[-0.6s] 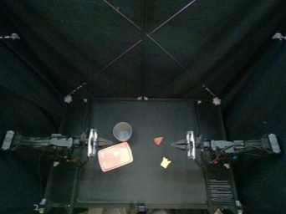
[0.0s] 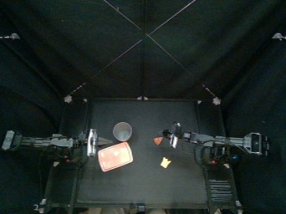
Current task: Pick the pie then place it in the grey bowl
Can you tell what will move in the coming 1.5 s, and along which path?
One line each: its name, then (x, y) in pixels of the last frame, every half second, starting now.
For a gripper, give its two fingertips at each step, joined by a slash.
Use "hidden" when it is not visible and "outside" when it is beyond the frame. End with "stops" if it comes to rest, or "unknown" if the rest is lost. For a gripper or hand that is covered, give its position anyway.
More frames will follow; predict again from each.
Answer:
right gripper: (162, 133)/(162, 134) (157, 135)/(156, 140) (157, 136)/(157, 145) (158, 136)/(159, 146)

